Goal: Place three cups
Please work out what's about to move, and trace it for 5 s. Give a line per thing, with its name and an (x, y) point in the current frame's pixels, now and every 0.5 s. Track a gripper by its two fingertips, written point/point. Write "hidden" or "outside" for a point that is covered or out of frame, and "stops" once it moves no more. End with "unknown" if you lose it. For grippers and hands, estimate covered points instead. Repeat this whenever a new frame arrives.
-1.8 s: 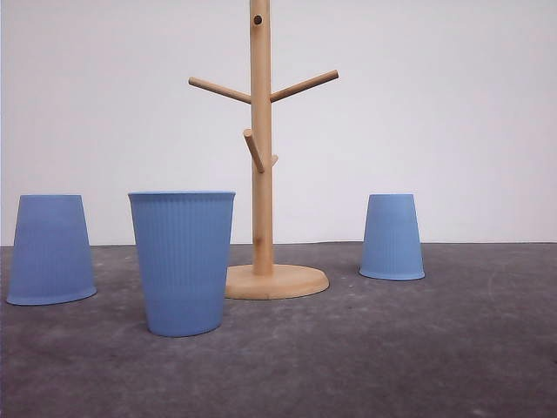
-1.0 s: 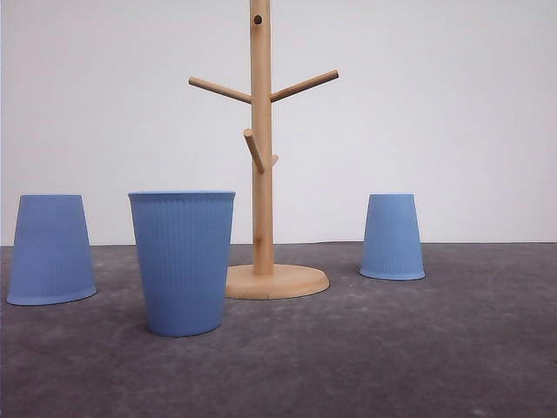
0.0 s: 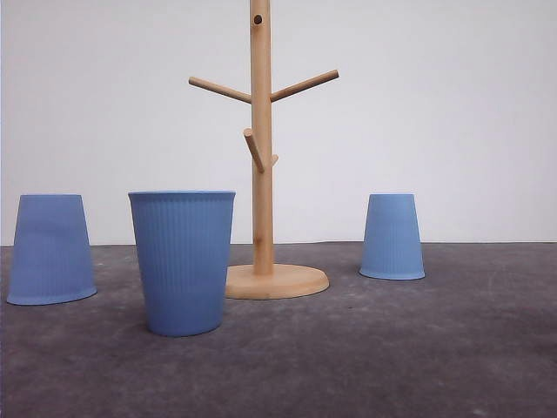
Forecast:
blue ribbed cup: (51, 250) (51, 250) (51, 250) (51, 250) (51, 250) (51, 250) (51, 250) (51, 250) (51, 250) (53, 249) (63, 211)
left gripper: outside outside outside outside outside outside outside (36, 148)/(0, 161) (83, 181)/(9, 194) (95, 212)/(18, 219) (94, 187)/(26, 189)
right gripper: outside outside (534, 131)/(546, 142) outside outside (539, 154)/(554, 167) (518, 155)/(533, 167) (509, 149)/(518, 157) stops

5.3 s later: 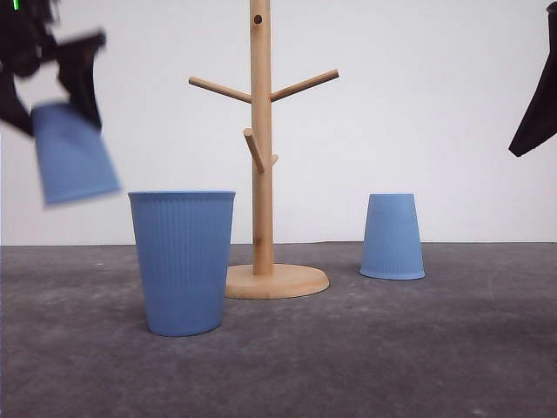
blue ribbed cup: (75, 154) (118, 85) (157, 73) (192, 99) (200, 109) stops
blue ribbed cup: (392, 238) (392, 238) (392, 238) (392, 238) (392, 238) (392, 238) (392, 238) (392, 238) (392, 238) (405, 197) (422, 142)
left gripper: (100, 131)/(35, 137) (126, 52)/(87, 88) (158, 35)/(130, 85) (192, 58)/(168, 113) (170, 49)/(127, 110) (99, 63)/(37, 111) (59, 109)/(0, 150) (57, 117)/(0, 156) (54, 121)/(0, 160) stops
right gripper: (509, 149)/(518, 157) (509, 149)/(518, 157) (509, 148)/(517, 156) (508, 147)/(516, 155) (507, 147)/(516, 155) (505, 146)/(531, 161) (473, 144)/(528, 168) (390, 145)/(443, 163) (365, 200)/(419, 212) (378, 171)/(433, 185) (398, 114)/(454, 130)

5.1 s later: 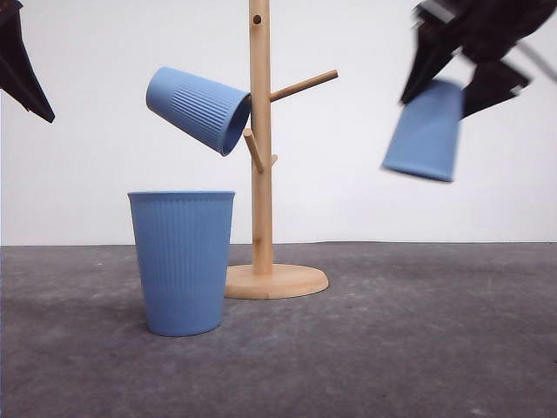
blue ribbed cup: (426, 131) (432, 66) (375, 49) (331, 82) (329, 96) (326, 101) (323, 104) stops
blue ribbed cup: (182, 261) (182, 261) (182, 261) (182, 261) (182, 261) (182, 261) (182, 261) (179, 260) (175, 254) (234, 167) (308, 58)
left gripper: (52, 122)/(0, 160) (55, 119)/(0, 158) (56, 118)/(0, 157) (56, 118)/(0, 157) (56, 116)/(0, 156) (58, 111)/(0, 153) (64, 107)/(3, 151) (119, 155)/(60, 188) (141, 248)/(131, 251) (199, 170)/(191, 177) (274, 59)/(270, 66)
right gripper: (402, 103)/(458, 119) (424, 30)/(467, 66) (379, 12)/(403, 60) (333, 41)/(358, 97) (339, 56)/(367, 110) (363, 56)/(397, 110) (389, 58)/(430, 111) (426, 81)/(483, 125) (447, 81)/(507, 122) (429, 47)/(472, 89) (382, 16)/(404, 54)

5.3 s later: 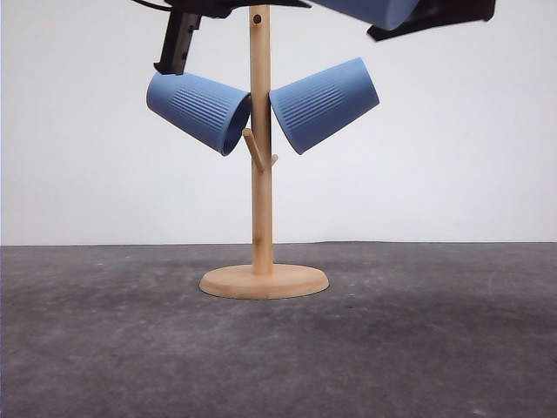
blue ribbed cup: (348, 0) (354, 0) (370, 1) (402, 23) (367, 102) (273, 95) (250, 98) (238, 130) (243, 157) (245, 167) (247, 168)
left gripper: (313, 0)/(312, 7) (318, 0)/(316, 7) (311, 0)/(291, 43) (212, 3)/(176, 79) (165, 0)/(130, 71) (164, 0)/(129, 71) (165, 0)/(132, 71) (165, 0)/(132, 71) (165, 0)/(132, 71) (165, 0)/(132, 71) (155, 0)/(120, 71)
right gripper: (357, 0)/(368, 35) (345, 0)/(353, 37) (359, 0)/(380, 53) (385, 0)/(421, 96) (311, 71)/(356, 177) (223, 44)/(238, 138) (206, 48)/(205, 124) (196, 85)/(195, 153) (204, 108)/(204, 176) (201, 93)/(200, 167) (201, 70)/(207, 156)

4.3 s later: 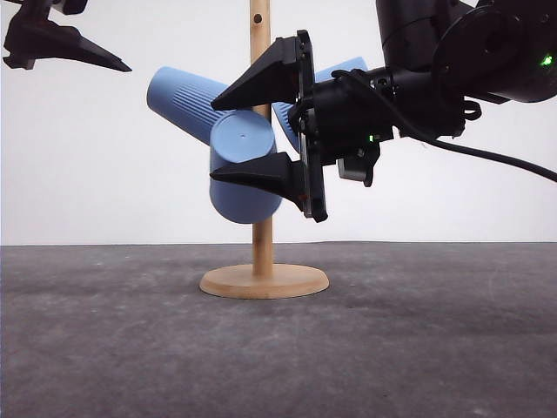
left gripper: (165, 0)/(132, 71) (164, 0)/(131, 71) (135, 0)/(98, 71) (73, 42)/(29, 82) outside outside outside outside outside outside outside
right gripper: (211, 105)/(210, 175) (183, 70)/(179, 151) (238, 71)/(264, 168) (538, 130)/(555, 174) outside outside outside outside outside outside outside

